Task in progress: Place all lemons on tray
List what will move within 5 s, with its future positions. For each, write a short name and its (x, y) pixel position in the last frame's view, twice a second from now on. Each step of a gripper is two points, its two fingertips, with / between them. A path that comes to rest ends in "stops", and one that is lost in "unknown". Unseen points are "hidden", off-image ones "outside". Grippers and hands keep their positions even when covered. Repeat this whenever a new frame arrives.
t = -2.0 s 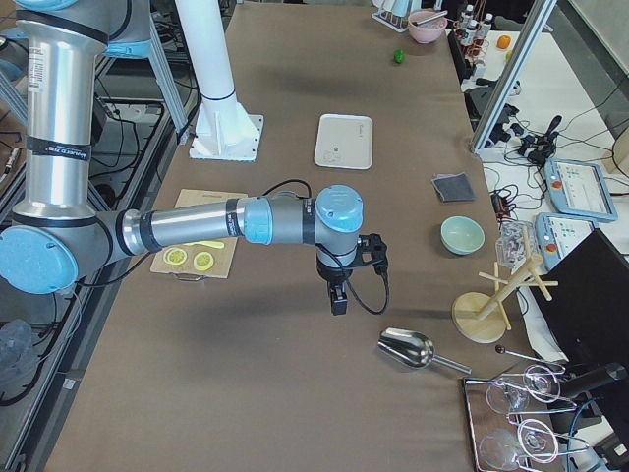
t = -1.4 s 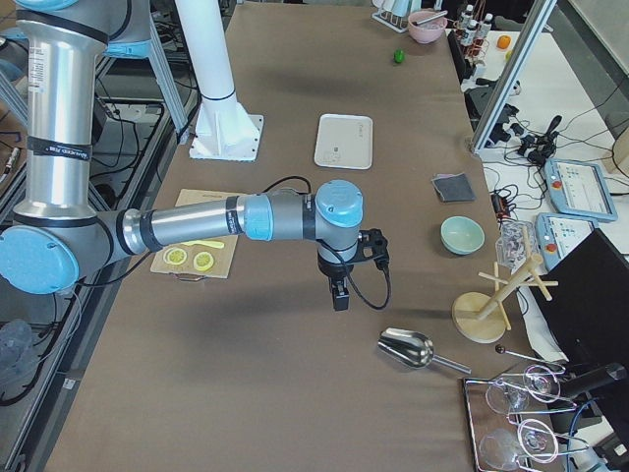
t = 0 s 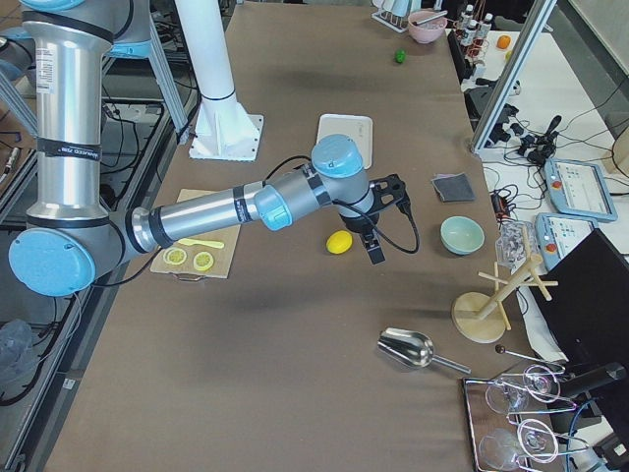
green lime: (399, 56) (399, 56) (399, 56) (399, 56) (399, 56) (399, 56) (399, 56) (399, 56) (399, 58) (393, 68) (388, 78)
robot's left gripper: outside outside (389, 17)/(380, 25) (397, 39)/(387, 48) (406, 43)/(395, 52) (406, 46)/(395, 55) (402, 49)/(391, 58) (400, 52)/(389, 61) (399, 55)/(392, 61) (402, 51)/(396, 58) (396, 62)/(392, 67)
robot's right gripper: (366, 231)/(378, 260) (379, 210)/(387, 237) (371, 198)/(378, 223) stops

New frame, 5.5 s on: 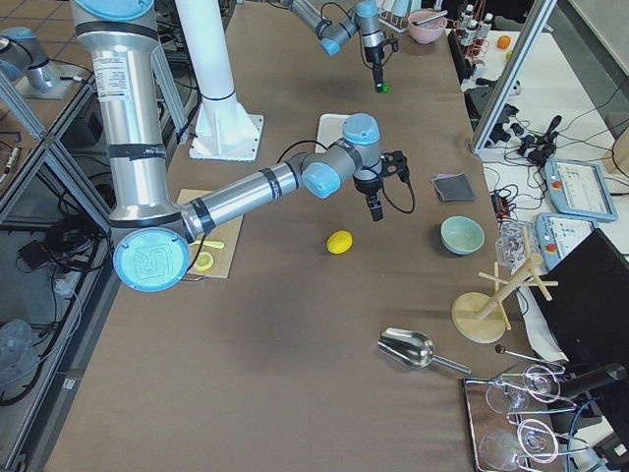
green lime: (382, 88) hidden hidden hidden (363, 132) stops
yellow lemon: (339, 242) (339, 242) (339, 242) (339, 242) (339, 242) (339, 242) (339, 242) (339, 242) (340, 243) (342, 230) (346, 206)
robot's left gripper: (378, 88)/(377, 92) (367, 109)/(367, 113) (357, 120)/(358, 124) (355, 116)/(354, 122) (369, 81)/(366, 86) (373, 70)/(369, 77) stops
robot's right gripper: (369, 195)/(377, 219) (369, 196)/(376, 219) (369, 196)/(376, 220) (369, 196)/(377, 219) (362, 204)/(370, 227) (337, 211)/(347, 232) (332, 217)/(344, 236) (336, 228)/(348, 246) (340, 233)/(352, 251) (341, 241)/(349, 253) (343, 219)/(351, 232)

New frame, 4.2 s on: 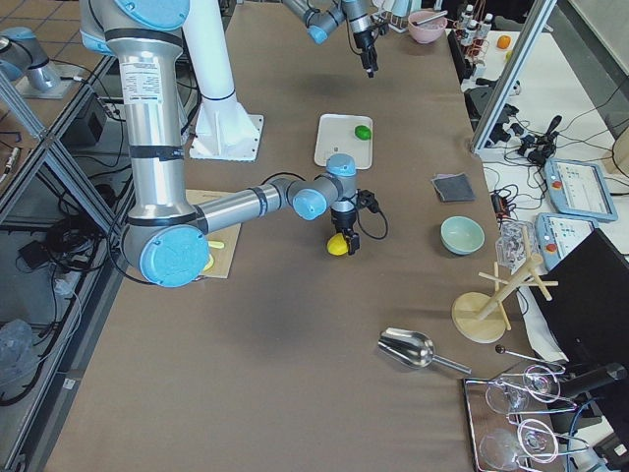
yellow lemon: (340, 244) (344, 221) (348, 197) (345, 175) (339, 153) (336, 137) (340, 142) (343, 146) stops
robot's left gripper: (373, 72)/(368, 78) (373, 72)/(368, 79) (372, 73)/(368, 79) (372, 73)/(368, 79) (372, 73)/(368, 80) (372, 74)/(368, 80) (372, 74)/(368, 80) (372, 73)/(368, 80) (376, 61)/(370, 68) (376, 30)/(369, 37) (366, 3)/(360, 10)
robot's right gripper: (340, 236)/(351, 253) (341, 238)/(350, 250) (350, 200)/(356, 212) (352, 148)/(352, 161) (343, 130)/(341, 141) (340, 134)/(339, 145) (343, 138)/(342, 150) (355, 128)/(356, 143) (382, 138)/(389, 154) (377, 197)/(392, 217) (342, 262)/(358, 289)

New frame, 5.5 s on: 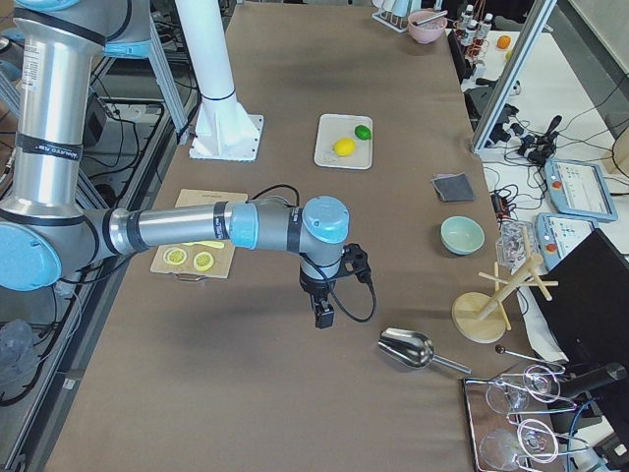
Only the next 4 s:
robot's left gripper: outside/(347, 6) outside/(342, 3) outside stops

